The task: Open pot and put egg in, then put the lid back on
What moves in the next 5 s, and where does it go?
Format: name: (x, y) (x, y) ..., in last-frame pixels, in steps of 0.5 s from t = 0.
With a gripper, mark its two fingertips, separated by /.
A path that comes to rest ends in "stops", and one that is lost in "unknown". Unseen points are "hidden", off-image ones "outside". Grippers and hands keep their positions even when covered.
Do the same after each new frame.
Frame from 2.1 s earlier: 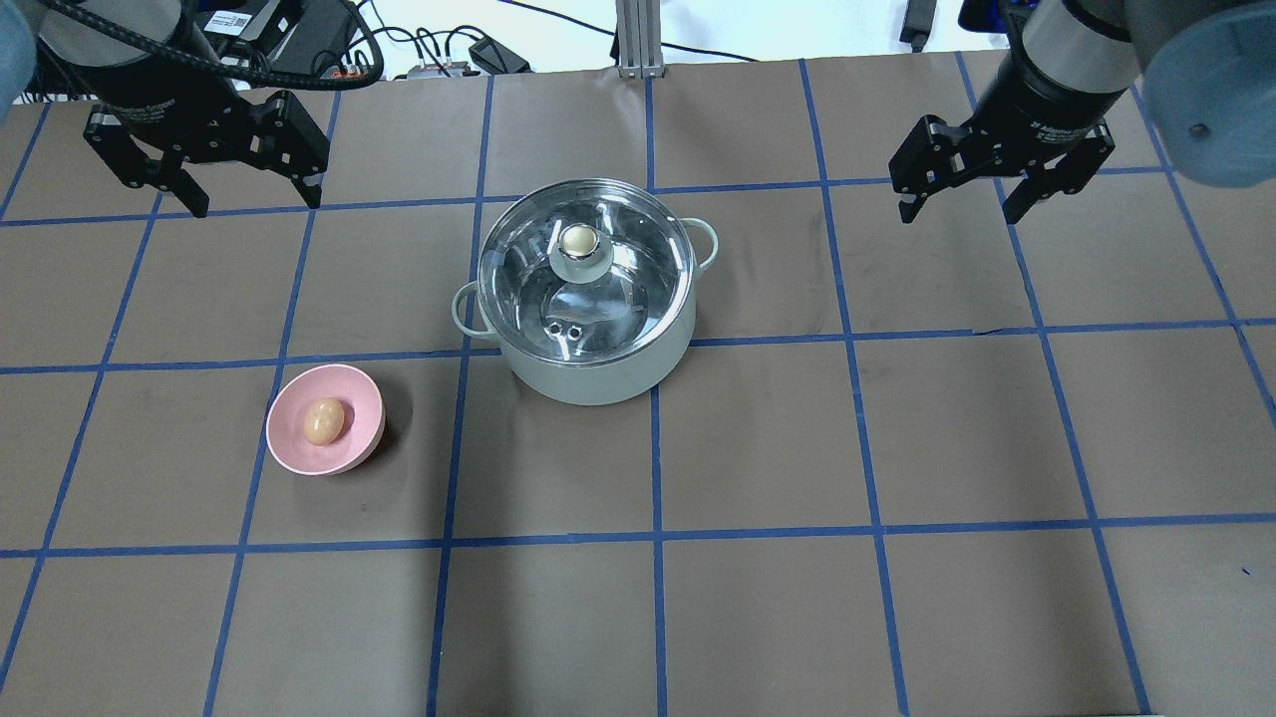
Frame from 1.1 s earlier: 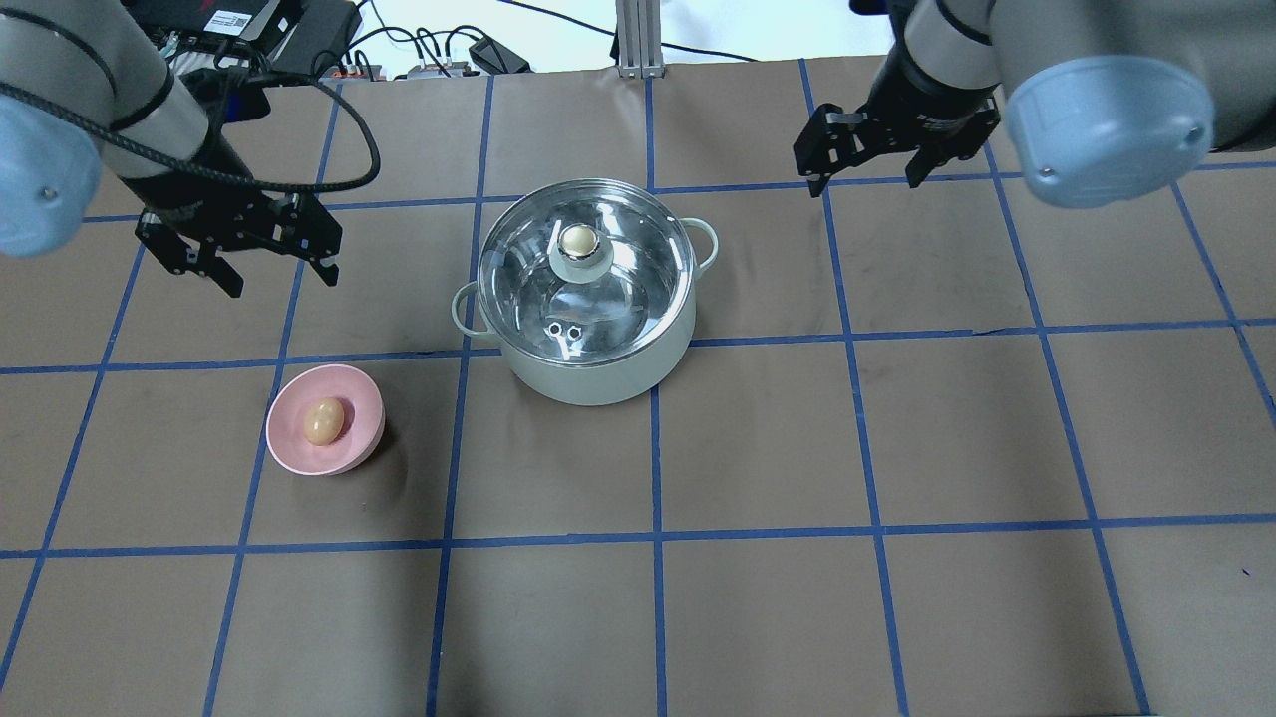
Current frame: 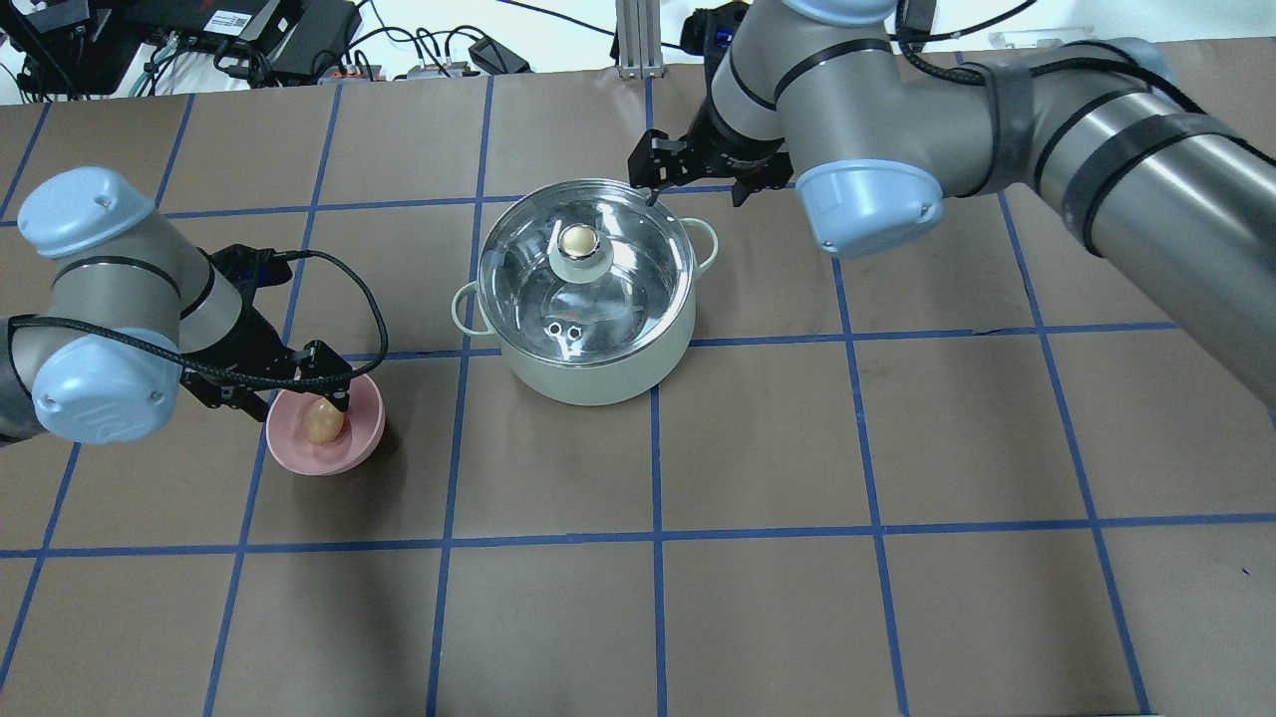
glass pot lid: (584, 271) (584, 271) (584, 271) (584, 271) (584, 271) (586, 270) (595, 261) (606, 237) (752, 214) (898, 191) (989, 182)
robot's left gripper: (279, 427)/(351, 416) (291, 438)/(361, 427) (293, 434)/(363, 423) (295, 429)/(364, 419) (294, 424)/(362, 413) (293, 422)/(363, 412) (294, 422)/(363, 412) (292, 416)/(361, 406) (292, 415)/(361, 404) (299, 415)/(359, 406) (306, 419)/(360, 411)
robot's right gripper: (621, 206)/(702, 205) (563, 212)/(643, 203) (542, 235)/(620, 219) (535, 253)/(608, 235) (547, 265)/(608, 244) (571, 263)/(608, 244) (572, 256)/(608, 237) (589, 228)/(630, 206) (713, 185)/(759, 166) (871, 159)/(917, 143) (998, 163)/(1047, 149)

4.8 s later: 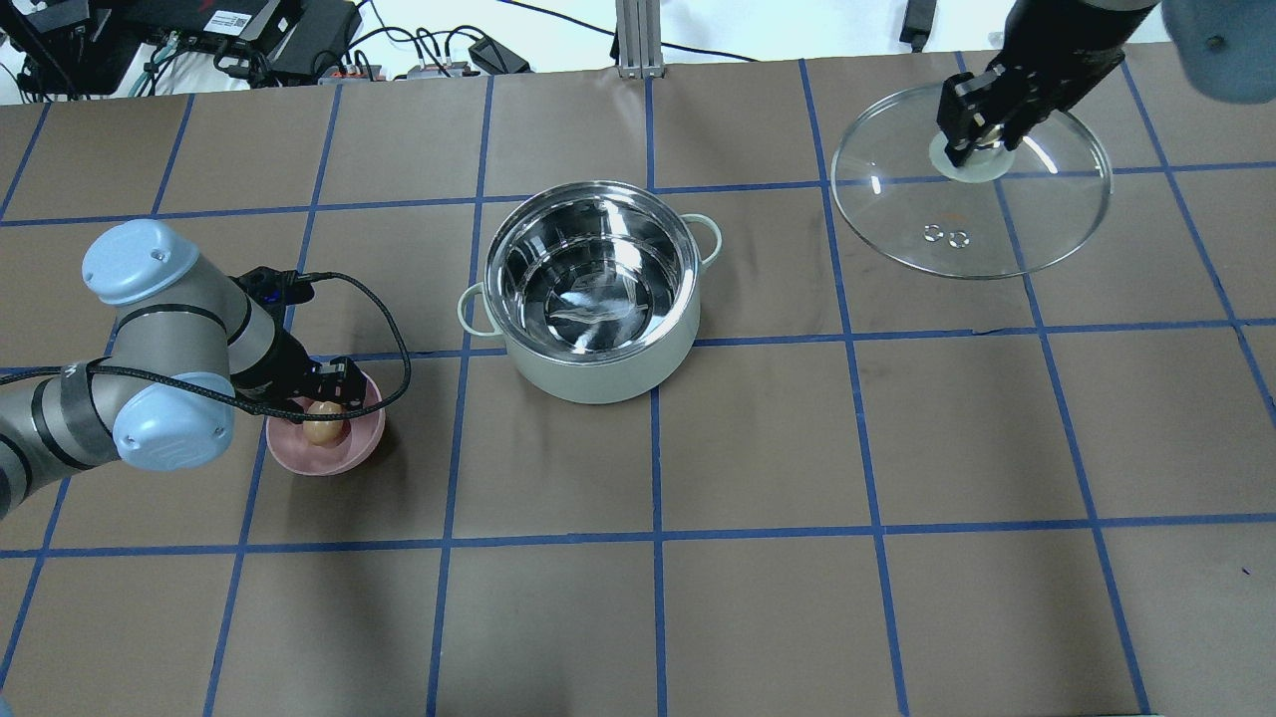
glass pot lid: (971, 179) (1007, 185) (1043, 191) (1047, 195) (1047, 197) (1049, 199) (1047, 198) (1045, 197) (1043, 197) (1041, 197) (1033, 194)
brown egg: (323, 420) (328, 422) (333, 424) (329, 424) (329, 422) (291, 410) (349, 335) (484, 287) (562, 280) (591, 299) (581, 310)
robot's left gripper: (304, 417)/(359, 409) (308, 420)/(359, 412) (316, 420)/(353, 415) (315, 420)/(349, 415) (303, 418)/(338, 414) (276, 402)/(315, 397) (335, 321)/(378, 312) (466, 278)/(505, 266) (551, 281)/(587, 267) (568, 285)/(607, 269) (524, 261)/(597, 234)
robot's right gripper: (949, 160)/(995, 146) (1019, 164)/(1069, 149) (1024, 169)/(1074, 155) (1029, 174)/(1079, 159) (1029, 176)/(1079, 162) (1029, 177)/(1079, 163) (1028, 176)/(1078, 162) (1028, 177)/(1078, 163) (1025, 178)/(1075, 163) stops

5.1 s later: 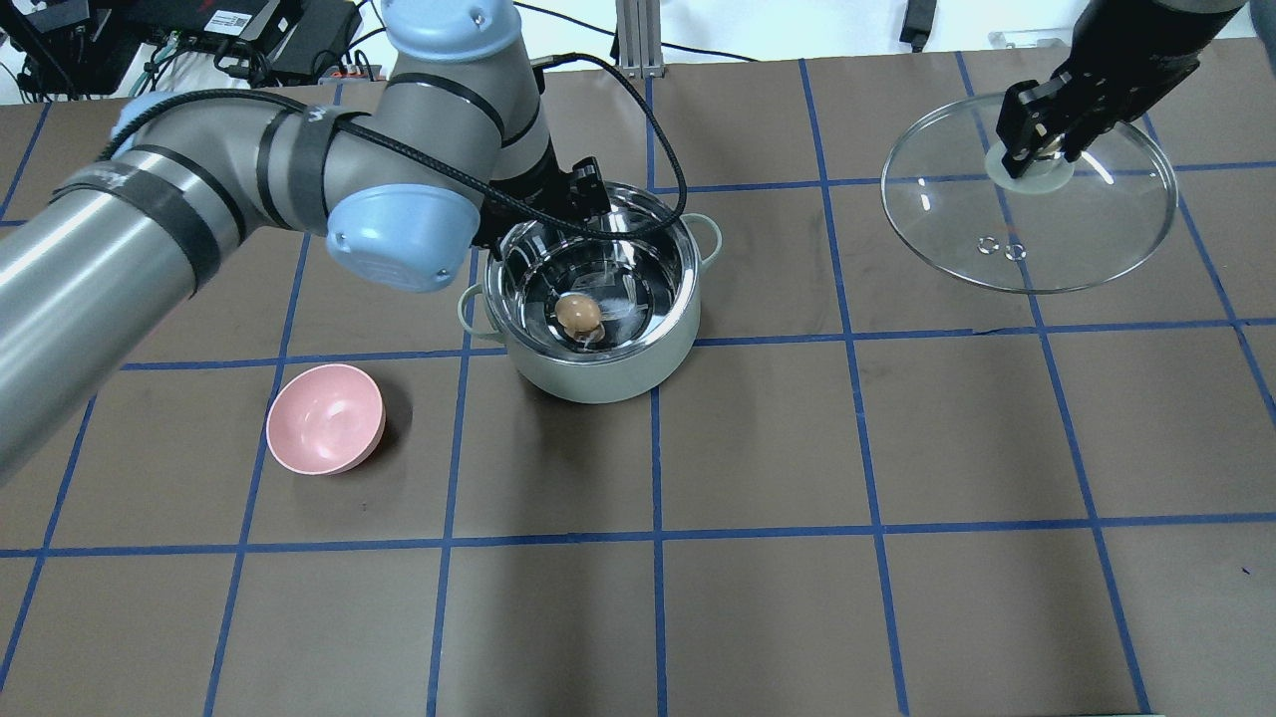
glass pot lid: (1031, 193) (956, 180) (813, 161) (708, 187) (652, 209) (596, 255) (594, 264) (591, 272) stops
brown egg: (578, 313) (576, 323) (570, 343) stops
robot's left gripper: (505, 253)/(582, 230) (353, 215)/(444, 203) (231, 211)/(325, 205) (200, 210)/(296, 201) (234, 231)/(337, 219) (249, 223)/(357, 213) (272, 245)/(378, 231) stops
robot's right gripper: (1014, 174)/(1063, 160) (925, 147)/(972, 133) (798, 147)/(844, 134) (693, 175)/(735, 162) (628, 203)/(669, 190) (581, 244)/(620, 229) (573, 260)/(612, 245) (569, 267)/(607, 252) (571, 273)/(609, 257) (569, 262)/(608, 246) (565, 251)/(604, 235)

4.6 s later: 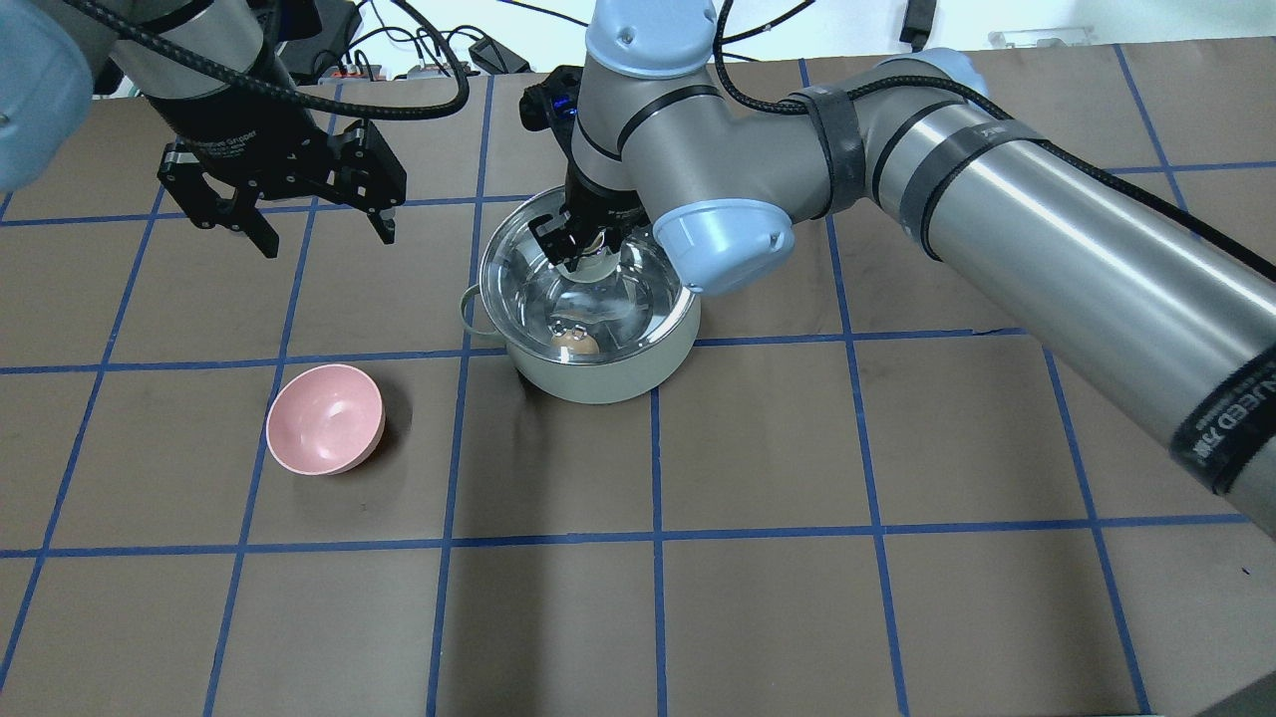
robot's right gripper: (568, 257)/(606, 241) (566, 254)/(604, 237) (565, 260)/(603, 244) (564, 258)/(601, 240) (565, 259)/(601, 241) (565, 261)/(602, 243) (563, 262)/(606, 240) (565, 253)/(621, 225) (707, 218)/(788, 186) (900, 179)/(995, 158) (1011, 175)/(1117, 167)

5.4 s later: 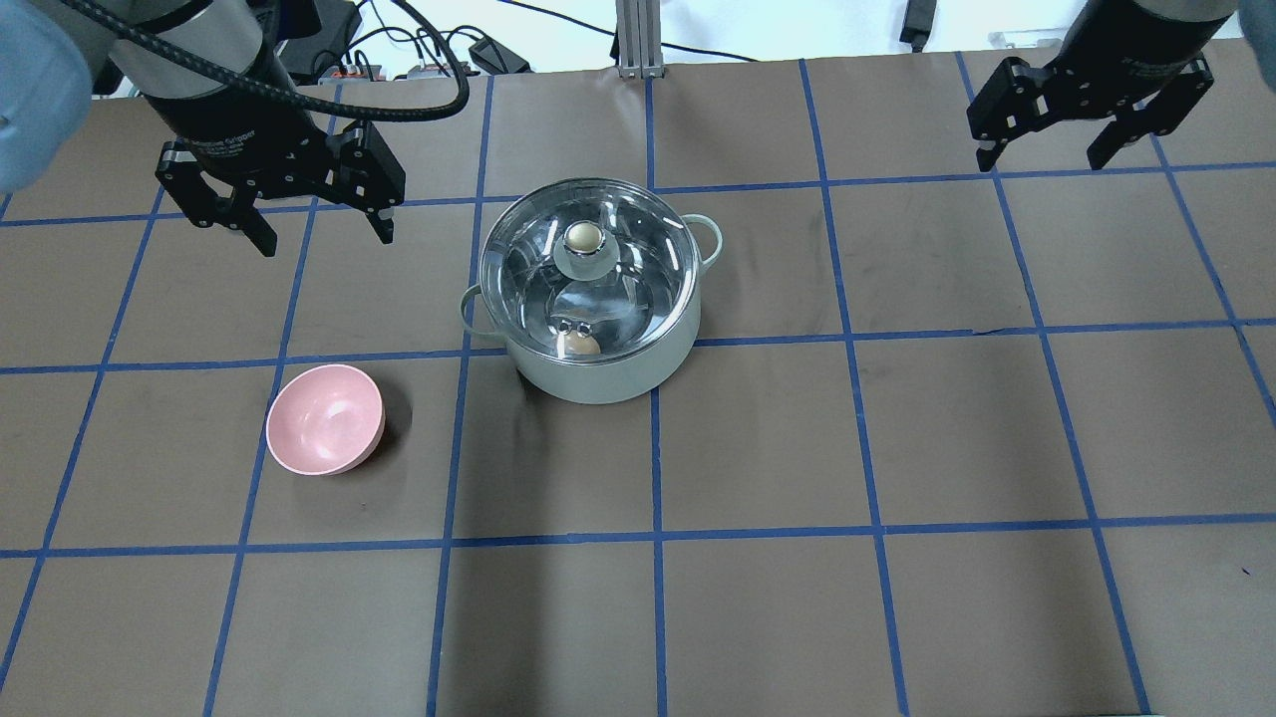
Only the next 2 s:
robot's right gripper: (988, 167)/(1091, 166) (955, 164)/(1053, 169) (960, 203)/(1058, 202) (972, 215)/(1076, 210) (907, 225)/(1012, 213)

